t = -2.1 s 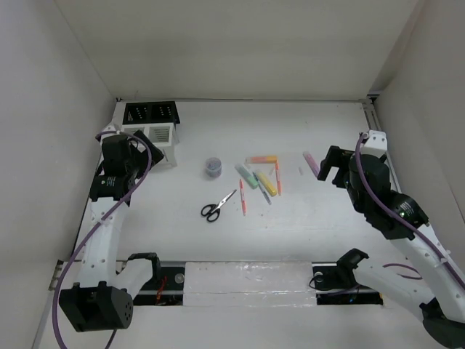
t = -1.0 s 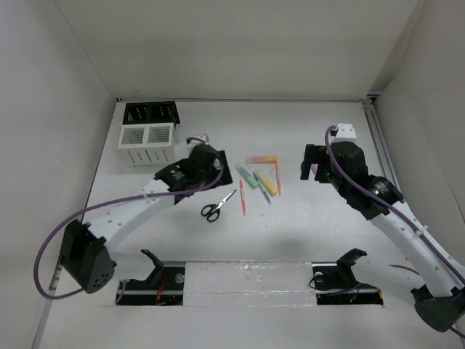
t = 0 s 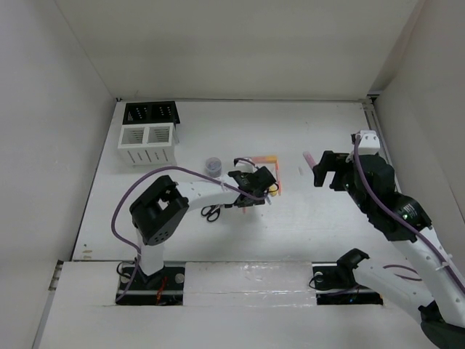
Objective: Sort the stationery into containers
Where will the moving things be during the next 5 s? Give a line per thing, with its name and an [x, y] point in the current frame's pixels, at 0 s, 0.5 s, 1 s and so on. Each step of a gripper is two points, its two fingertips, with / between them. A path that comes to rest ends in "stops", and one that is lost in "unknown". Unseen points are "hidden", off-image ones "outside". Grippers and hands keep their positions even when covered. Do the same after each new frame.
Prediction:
red pen: [243, 197] [243, 197] [243, 195] [241, 194] [238, 195] [236, 196] [234, 200] [235, 197] [240, 188] [249, 187] [259, 190]
clear pen cap: [301, 171] [301, 171] [301, 171] hidden hidden hidden hidden hidden hidden hidden [278, 148]
robot's left gripper: [233, 202]/[254, 200] [235, 202]/[250, 200] [240, 199]/[245, 198] [244, 198]/[245, 197] [241, 202]/[243, 202] [234, 192]/[236, 192] [234, 198]/[236, 198] [235, 195]/[236, 195] [236, 191]/[237, 191] [251, 188]/[253, 189] [259, 190]/[260, 191]
robot's right gripper: [315, 166]/[344, 167] [315, 168]/[343, 168] [313, 169]/[341, 168] [306, 168]/[333, 167] [291, 171]/[315, 169] [292, 169]/[307, 167] [294, 171]/[307, 170] [299, 171]/[301, 171] [294, 170]/[294, 170] [277, 148]/[277, 148] [279, 149]/[279, 149]

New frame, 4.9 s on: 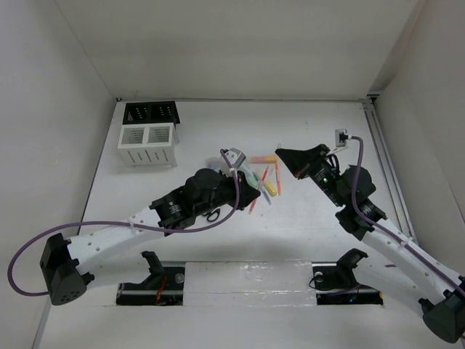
clear pen cap: [278, 148] [279, 148] [279, 149] [278, 150] [276, 152] [277, 152] [277, 152] [276, 153] [274, 156] [272, 158] [268, 157]
robot's left gripper: [258, 191]/[259, 192] [259, 189]/[260, 190] [259, 189]/[260, 190] [260, 189]/[261, 190] [262, 189]/[263, 190] [263, 189]/[264, 190] [263, 189]/[264, 190] [263, 188]/[264, 189] [262, 187]/[264, 188] [263, 185]/[264, 186] [262, 182]/[263, 183]
robot's right gripper: [278, 150]/[278, 150] [278, 155]/[278, 155] [280, 150]/[280, 150] [277, 152]/[277, 152] [275, 154]/[275, 154] [276, 154]/[276, 154] [276, 154]/[276, 154] [275, 155]/[276, 155] [275, 157]/[275, 157] [271, 160]/[271, 160] [269, 158]/[270, 158]

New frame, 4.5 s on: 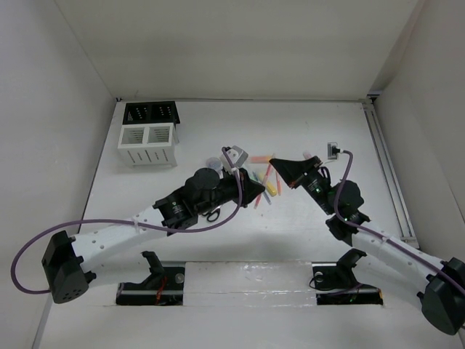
red pen: [263, 184] [259, 183] [254, 181] [252, 179] [255, 176] [253, 176] [251, 175] [249, 176] [249, 176] [251, 167] [248, 152]
clear pen cap: [272, 158] [268, 157] [263, 156] [261, 154] [264, 153] [260, 152] [256, 152] [254, 154] [253, 154] [256, 146] [248, 133]
robot's left gripper: [263, 186]/[264, 187] [262, 182]/[263, 183] [255, 181]/[256, 182] [252, 180]/[253, 181] [254, 175]/[255, 176] [253, 175]/[255, 176] [250, 176]/[251, 176] [248, 177]/[250, 177] [248, 177]/[249, 177] [250, 169]/[251, 169] [247, 154]/[248, 154]
robot's right gripper: [271, 159]/[271, 159] [270, 158]/[270, 158] [261, 158]/[261, 158] [260, 159]/[260, 159] [264, 157]/[264, 157] [260, 157]/[260, 157] [255, 157]/[255, 157] [253, 159]/[253, 159] [252, 159]/[252, 159] [248, 167]/[253, 165] [253, 178]/[262, 172]

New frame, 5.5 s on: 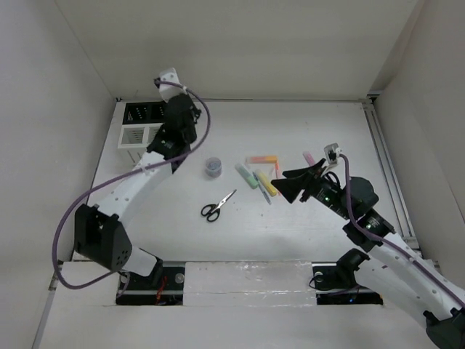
robot's left gripper: [182, 96]/[184, 96] [138, 81]/[139, 80] [127, 89]/[128, 89] [135, 106]/[136, 105] [134, 109]/[139, 106] [132, 103]/[154, 93] [174, 62]/[205, 52] [226, 143]/[253, 133] [241, 188]/[265, 178] [248, 196]/[268, 187] [247, 197]/[265, 189]
robot's right gripper: [272, 181]/[282, 173] [271, 195]/[281, 184] [267, 201]/[277, 192] [266, 202]/[277, 193] [267, 202]/[277, 193] [263, 191]/[275, 183] [269, 178]/[289, 172] [301, 161]/[326, 159] [296, 167]/[322, 164] [300, 169]/[325, 166] [301, 169]/[326, 166]

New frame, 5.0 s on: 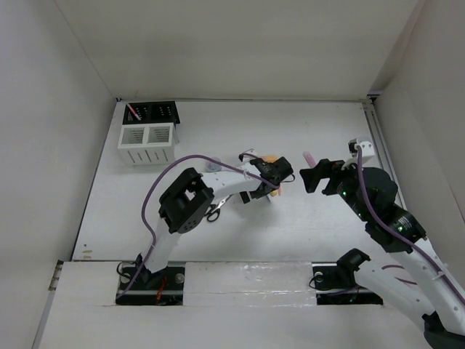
blue pen: [262, 188] [261, 187] [257, 188] [257, 188] [261, 186] [256, 194] hidden [223, 150] [208, 167] [204, 171] [205, 171]
robot's left gripper: [247, 197]/[265, 189] [248, 197]/[265, 190] [251, 196]/[259, 193] [255, 195]/[258, 194] [261, 192]/[262, 192] [257, 198]/[258, 198] [261, 188]/[263, 187] [236, 173]/[238, 173] [204, 181]/[206, 181] stops
robot's right gripper: [301, 169]/[326, 166] [302, 170]/[327, 167] [302, 172]/[326, 168] [302, 172]/[326, 168] [300, 173]/[324, 169] [299, 173]/[322, 169] [298, 168]/[321, 165] [285, 160]/[308, 162] [250, 145]/[261, 144] [241, 163]/[250, 160] [246, 164]/[254, 161]

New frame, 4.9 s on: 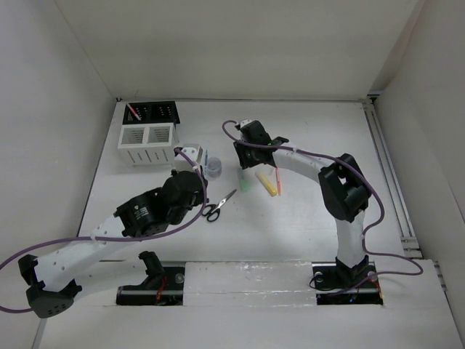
blue pen: [205, 171] [207, 172] [208, 172] [208, 172] [208, 172] [208, 172] [208, 172] [208, 172] [208, 172] [207, 172] [219, 175]
robot's left gripper: [204, 181]/[206, 181] [206, 182]/[207, 182] [207, 182]/[209, 183] [207, 182]/[209, 182] [207, 182]/[208, 182] [207, 182]/[208, 182] [207, 182]/[208, 182] [207, 182]/[208, 182] [207, 182]/[208, 182] [206, 182]/[208, 182] [215, 184]/[217, 184]
robot's right gripper: [242, 164]/[251, 161] [265, 159]/[276, 160] [273, 159]/[282, 162] [257, 161]/[267, 162] [245, 162]/[253, 160] [244, 164]/[251, 162] [246, 164]/[253, 162] [247, 164]/[254, 162] [248, 164]/[250, 163] [247, 168]/[247, 168] [260, 140]/[260, 140]

